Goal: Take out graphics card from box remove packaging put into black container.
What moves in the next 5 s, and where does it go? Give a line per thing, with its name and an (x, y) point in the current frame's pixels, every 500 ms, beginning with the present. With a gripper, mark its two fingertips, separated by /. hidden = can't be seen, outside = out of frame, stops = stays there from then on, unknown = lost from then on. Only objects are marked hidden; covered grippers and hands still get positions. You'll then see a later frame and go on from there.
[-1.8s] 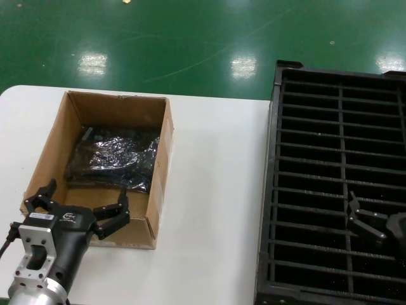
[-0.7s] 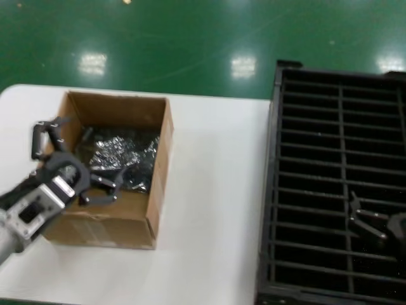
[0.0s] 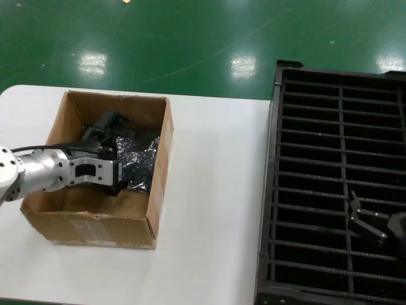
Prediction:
translucent antistatic bag: (115, 158) (115, 158) (115, 158) (116, 158) (116, 157) (119, 142) (125, 124) (132, 105) (145, 124) (158, 143) (171, 162)
graphics card with metal bracket: (112, 159) (112, 159) (112, 159) (113, 159) (113, 158) (114, 144) (116, 128) (119, 111) (133, 129) (148, 147) (162, 165)
robot's left gripper: (127, 113)/(129, 170) (123, 119)/(124, 173) (123, 127)/(124, 170) (124, 138)/(124, 162) (117, 145)/(117, 153) (107, 118)/(107, 121) (91, 81)/(91, 84) (102, 86)/(103, 90) (143, 135)/(144, 139) (151, 146)/(152, 150) (151, 146)/(152, 150)
robot's right gripper: (357, 191)/outside (357, 191)/outside (357, 191)/outside (357, 191)/outside (357, 191)/outside (357, 191)/outside (357, 191)/outside (357, 191)/outside (357, 191)/outside (355, 193)/outside (304, 170)/(371, 144)

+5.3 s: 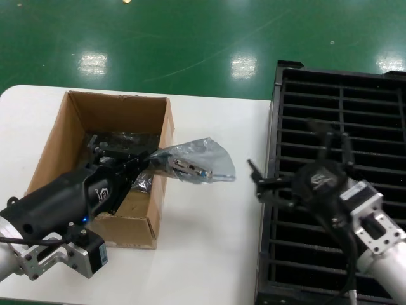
graphics card with metal bracket: (162, 165) (162, 165) (162, 165) (161, 165) (161, 165) (161, 163) (161, 164) (162, 164) (162, 167) (170, 162) (197, 143)
robot's right gripper: (255, 160)/(314, 121) (239, 170)/(275, 131) (223, 178)/(238, 153) (216, 163)/(219, 155) (195, 173)/(196, 169) (192, 168)/(193, 164) (191, 164)/(196, 155) (183, 165)/(191, 149) (182, 162)/(187, 152) (192, 154)/(196, 147) (209, 139)/(213, 131)

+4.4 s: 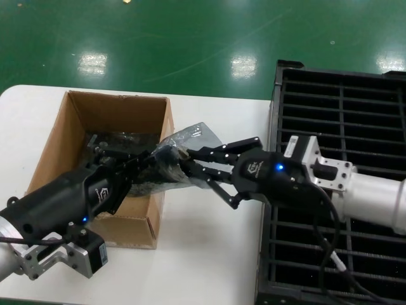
translucent antistatic bag: (168, 161) (172, 159) (176, 157) (180, 154) (177, 152) stops
graphics card with metal bracket: (165, 166) (192, 147) (219, 127) (246, 107) (316, 87) (321, 149) (312, 191) (311, 207) (314, 219) (318, 219) (322, 216)
robot's right gripper: (189, 157)/(193, 150) (203, 145)/(207, 138) (238, 116)/(242, 109) (277, 84)/(282, 77) (352, 64)/(359, 57) (343, 135)/(348, 128) (325, 177)/(328, 170) (323, 190)/(324, 182) (330, 202)/(331, 194) (335, 198)/(336, 191) (338, 197)/(339, 190)

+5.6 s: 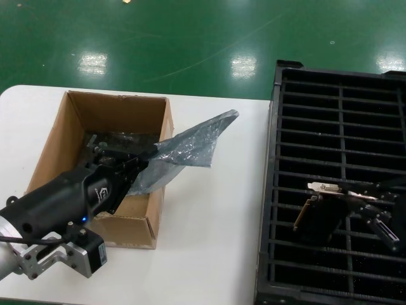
translucent antistatic bag: (177, 152) (177, 152) (177, 152) (177, 152) (177, 152) (177, 152) (181, 147) (192, 144) (216, 159) (221, 197) (226, 194)
graphics card with metal bracket: (328, 212) (329, 216) (329, 221) (321, 231) (320, 237) stops
robot's left gripper: (151, 146)/(152, 150) (151, 146)/(152, 150) (151, 146)/(152, 150) (151, 146)/(152, 150) (151, 146)/(152, 150) (151, 146)/(152, 150) (151, 146)/(152, 150) (164, 135)/(166, 139) (196, 155)/(199, 158) (205, 190)/(208, 191) (209, 168)/(215, 169)
robot's right gripper: (345, 190)/(347, 183) (349, 197)/(351, 191) (350, 201)/(352, 194) (343, 216)/(346, 207) (341, 220)/(347, 201) (349, 188)/(381, 145) (365, 119)/outside (364, 115)/outside stops

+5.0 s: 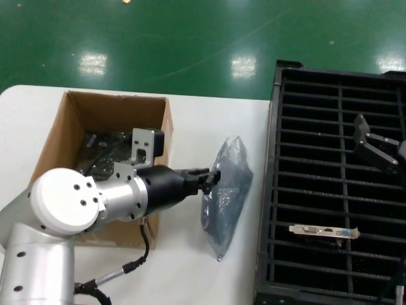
translucent antistatic bag: (226, 194) (223, 199) (220, 204) (216, 209) stops
robot's left gripper: (209, 168)/(215, 169) (160, 92)/(184, 103) (64, 28)/(112, 69) (70, 47)/(134, 94) (72, 73)/(141, 112) (68, 106)/(138, 132) (58, 146)/(127, 160) (50, 179)/(118, 185) stops
robot's right gripper: (364, 115)/outside (364, 115)/outside (364, 118)/outside (363, 131)/outside (362, 147)/outside (360, 163)/outside (359, 180)/outside (358, 192)/outside stops

